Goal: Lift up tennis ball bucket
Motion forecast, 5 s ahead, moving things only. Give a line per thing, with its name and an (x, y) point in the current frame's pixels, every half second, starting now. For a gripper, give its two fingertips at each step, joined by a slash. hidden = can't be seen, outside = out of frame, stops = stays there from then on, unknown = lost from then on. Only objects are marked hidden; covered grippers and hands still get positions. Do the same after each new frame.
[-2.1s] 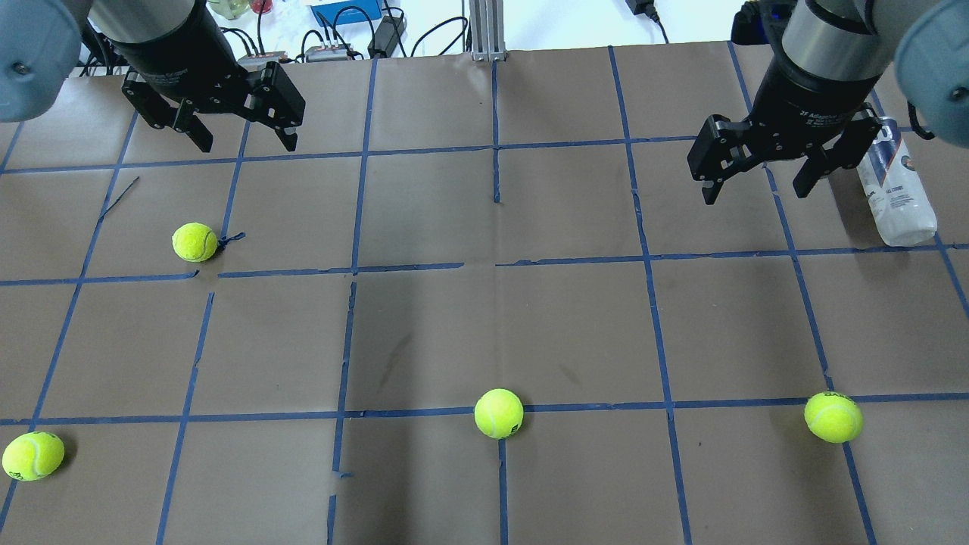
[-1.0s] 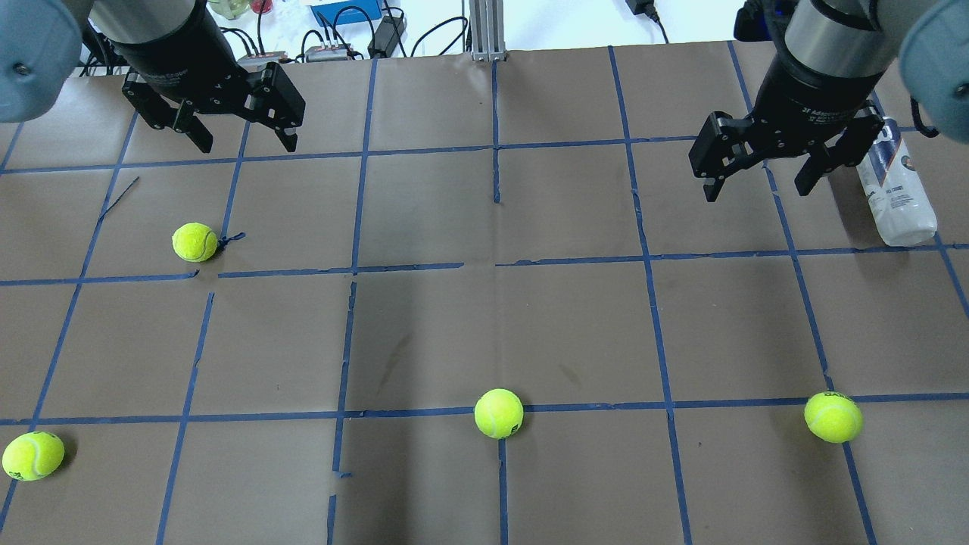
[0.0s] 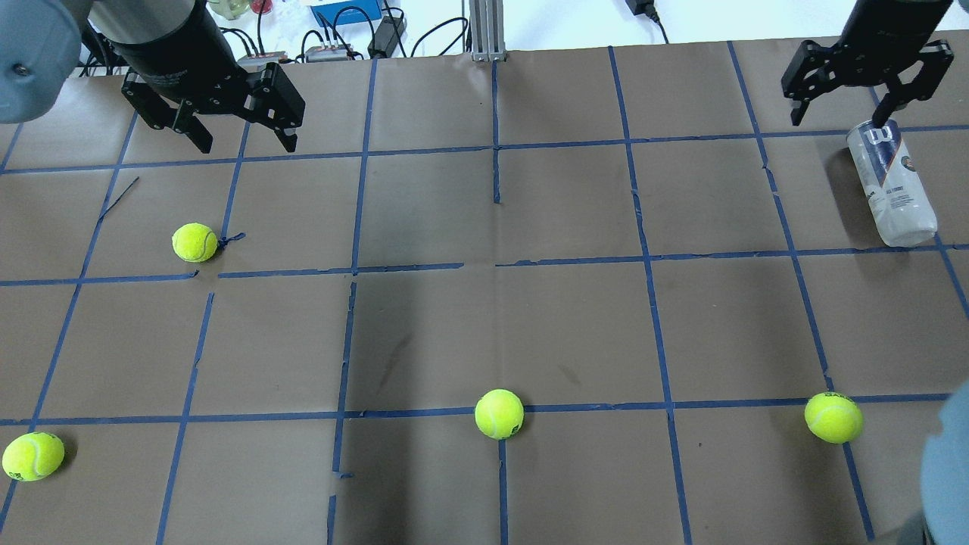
tennis ball can: (892, 182) (892, 182) (892, 182) (892, 182) (892, 182) (892, 182) (894, 182) (881, 174) (826, 153) (741, 144) (610, 160)
robot's right gripper: (813, 114)/(887, 117) (863, 100)/(929, 100) (882, 121)/(943, 122) (873, 136)/(932, 139) (861, 155)/(919, 158) (861, 158)/(919, 161) (863, 147)/(920, 149) (866, 142)/(912, 143) (846, 127)/(884, 122) (689, 112)/(721, 96) (536, 152)/(563, 128)

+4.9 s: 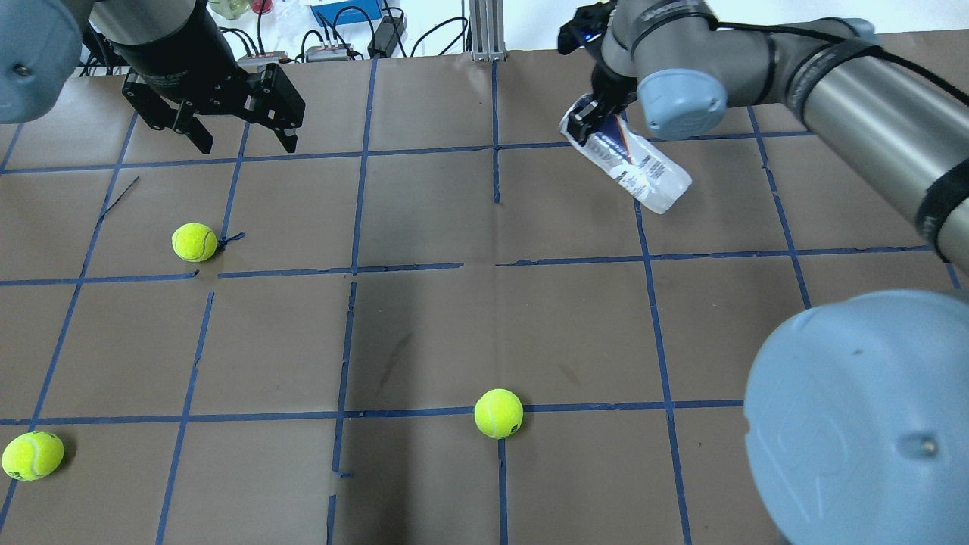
tennis ball can: (627, 156) (542, 178) (445, 219) (445, 239) stops
robot's right gripper: (556, 147)/(584, 124) (455, 193)/(474, 165) (406, 235)/(418, 201) (409, 253)/(419, 210) (443, 234)/(459, 185) (511, 189)/(542, 146) (574, 164)/(627, 136) (633, 182)/(705, 174) (675, 184)/(756, 181) (708, 181)/(789, 182) (715, 174)/(798, 173)

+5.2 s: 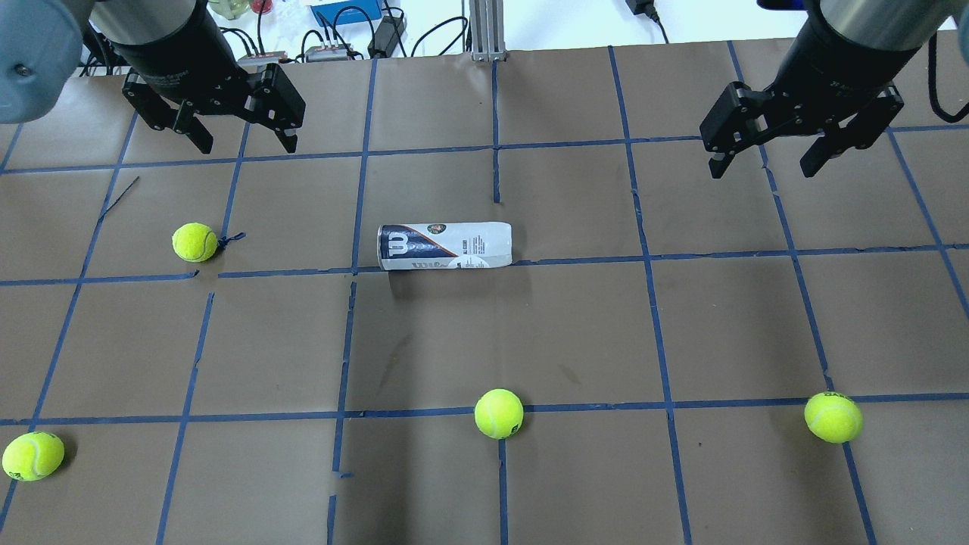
tennis ball can: (445, 245) (445, 245) (445, 245) (445, 245) (445, 245) (445, 245) (445, 245) (449, 244) (446, 234) (440, 219) (416, 182)
robot's left gripper: (213, 147)/(290, 146) (201, 147)/(277, 143) (240, 157)/(305, 145) (308, 170)/(359, 154) (330, 179)/(374, 160) (359, 205)/(393, 180) (370, 240)/(400, 212) (385, 243)/(408, 217) (403, 230)/(408, 225) (404, 189)/(406, 186) (387, 143)/(390, 141)
robot's right gripper: (718, 166)/(802, 164) (698, 150)/(781, 140) (678, 157)/(758, 145) stops

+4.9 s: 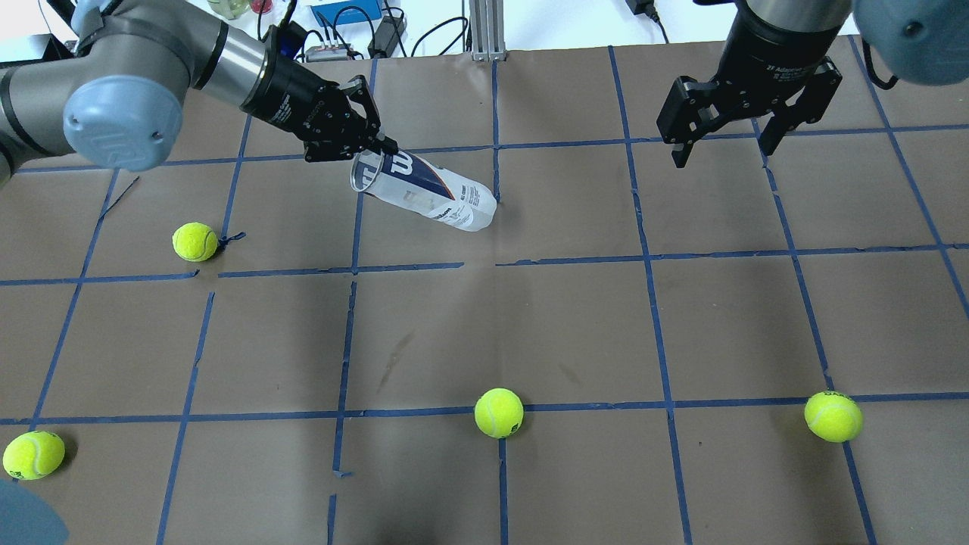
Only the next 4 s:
tennis ball can: (424, 189) (394, 162) stops
robot's left gripper: (393, 153)/(396, 150) (379, 107)/(382, 106) (403, 126)/(407, 126) (413, 139)/(418, 139) (405, 131)/(428, 132) (345, 103)/(390, 103) (277, 128)/(349, 130) (239, 161)/(313, 161) (229, 164)/(304, 163)

